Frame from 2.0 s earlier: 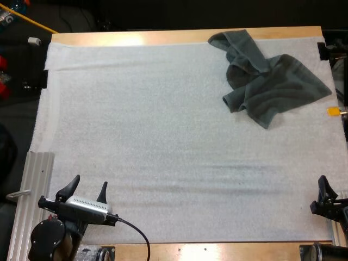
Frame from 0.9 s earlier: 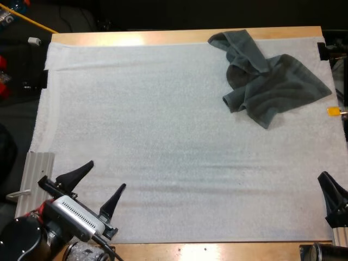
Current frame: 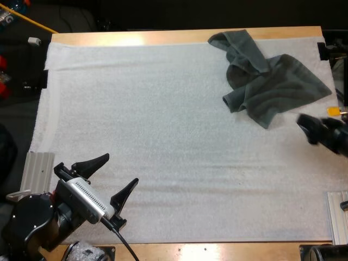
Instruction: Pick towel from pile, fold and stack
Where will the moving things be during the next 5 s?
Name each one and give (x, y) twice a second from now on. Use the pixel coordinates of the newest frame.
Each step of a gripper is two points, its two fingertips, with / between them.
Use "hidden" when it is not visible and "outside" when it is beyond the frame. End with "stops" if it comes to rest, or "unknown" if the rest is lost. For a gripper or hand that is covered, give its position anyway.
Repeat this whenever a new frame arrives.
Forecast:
dark grey towel: (278, 90) (278, 90) (278, 90) (278, 90) (273, 89) (256, 100) (254, 133) (224, 172) (191, 175) stops
robot's left gripper: (109, 160)/(135, 180) (109, 160)/(135, 180) (112, 162)/(137, 182) (113, 162)/(137, 182) (113, 162)/(137, 182) (113, 162)/(137, 182) (113, 162)/(137, 182) (113, 162)/(137, 182) (113, 162)/(137, 182) (113, 163)/(137, 183) (112, 183)/(136, 201)
robot's right gripper: (295, 117)/(325, 112) (256, 100)/(281, 100) (246, 92)/(269, 97) (246, 100)/(262, 104) (255, 95)/(255, 95) (262, 74)/(262, 74) (258, 116)/(258, 116) (200, 157)/(200, 157) (153, 172)/(175, 158) (186, 167)/(211, 152) (232, 182)/(250, 174)

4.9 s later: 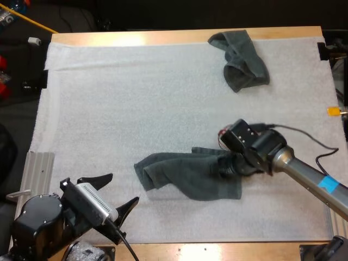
dark grey towel: (191, 175) (191, 175) (192, 175) (189, 180) (191, 190) (199, 200) (202, 202) (202, 202) (202, 202) (202, 202) (203, 198)
robot's left gripper: (112, 181)/(136, 199) (112, 184)/(136, 202) (112, 184)/(136, 202) (112, 196)/(135, 213) (113, 195)/(136, 211) (113, 194)/(136, 211) (122, 182)/(145, 197) (133, 175)/(155, 186) (136, 176)/(157, 188) (136, 176)/(158, 188) (139, 173)/(160, 185)
robot's right gripper: (225, 174)/(247, 165) (233, 196)/(245, 191) (233, 193)/(238, 191) (236, 202)/(238, 202) (233, 208)/(235, 208) (250, 230)/(268, 222) (236, 188)/(250, 182) (221, 174)/(232, 168) (217, 162)/(227, 158) (216, 163)/(222, 160) (228, 144)/(228, 144)

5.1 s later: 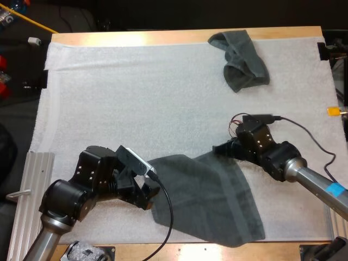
dark grey towel: (203, 197) (203, 197) (203, 197) (203, 197) (206, 194) (211, 189) (212, 189) (212, 189) (212, 189) (215, 169) (211, 170)
robot's left gripper: (140, 172)/(161, 184) (143, 172)/(163, 183) (142, 174)/(163, 185) (142, 174)/(163, 185) (142, 174)/(163, 186) (151, 163)/(171, 175) (164, 145)/(182, 154) (170, 145)/(182, 150) (173, 148)/(174, 149) (165, 132)/(165, 132) (153, 134)/(153, 135)
robot's right gripper: (233, 139)/(233, 139) (233, 142)/(239, 140) (223, 151)/(237, 144) (214, 151)/(226, 145) (229, 143)/(230, 143) (241, 136)/(242, 136) (243, 139)/(244, 139) (243, 140)/(244, 139) (243, 140)/(244, 139) (251, 119)/(252, 118) (244, 133)/(244, 133)

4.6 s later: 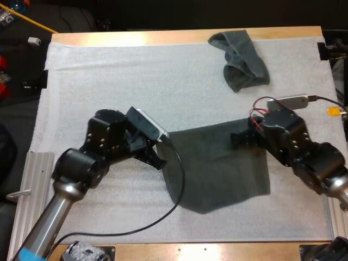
dark grey towel: (215, 164) (210, 172) (203, 179) (189, 184) (186, 171) (186, 162) (186, 157) stops
robot's left gripper: (162, 131)/(162, 131) (151, 142)/(152, 142) (146, 170)/(146, 171) (153, 139)/(154, 139) (154, 111)/(154, 111) (142, 99)/(143, 99) (135, 93)/(150, 95) (117, 93)/(137, 97) (110, 136)/(130, 138) (114, 177)/(132, 179) (116, 183)/(134, 185)
robot's right gripper: (254, 117)/(255, 116) (242, 140)/(243, 139) (239, 158)/(240, 158) (223, 152)/(224, 152) (229, 123)/(229, 123) (229, 109)/(230, 109) (216, 103)/(240, 96) (230, 109)/(260, 100) (252, 153)/(280, 143) (239, 183)/(261, 173) (226, 200)/(244, 196)

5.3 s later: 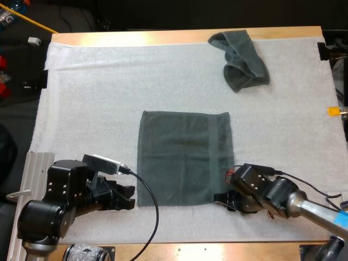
dark grey towel: (186, 159) (186, 158) (186, 158) (186, 158) (186, 158) (186, 158) (186, 158) (186, 166) (186, 175) (186, 165) (186, 157)
robot's left gripper: (117, 183)/(135, 185) (118, 183)/(136, 185) (136, 187)/(152, 193) (141, 191)/(155, 195) (141, 197)/(155, 201) (145, 201)/(158, 203) (156, 194)/(157, 194) (153, 188)/(154, 188) (143, 205)/(144, 205) (149, 177)/(149, 177) (147, 155)/(147, 155)
robot's right gripper: (226, 203)/(239, 200) (229, 197)/(231, 196) (231, 193)/(233, 192) (231, 193)/(233, 192) (231, 193)/(233, 192) (231, 193)/(233, 192) (231, 193)/(234, 192) (234, 191)/(236, 190) (230, 206)/(232, 205) (235, 181)/(237, 181) (229, 160)/(231, 161)

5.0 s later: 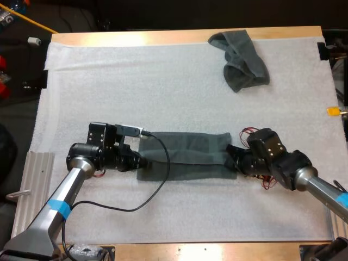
dark grey towel: (186, 157) (186, 156) (186, 156) (186, 156) (186, 156) (186, 156) (186, 156) (186, 156) (193, 156) (233, 153) (228, 155)
robot's left gripper: (147, 155)/(147, 155) (147, 149)/(150, 149) (146, 130)/(160, 130) (136, 138)/(152, 139) (127, 171)/(142, 174) (130, 175)/(146, 177) stops
robot's right gripper: (229, 160)/(231, 161) (221, 150)/(230, 153) (211, 128)/(229, 129) (228, 144)/(249, 138) (244, 162)/(267, 155) (251, 148)/(271, 144) (237, 145)/(253, 145) (219, 148)/(234, 149) (231, 151)/(231, 151) (281, 139)/(282, 139) (235, 146)/(236, 146)

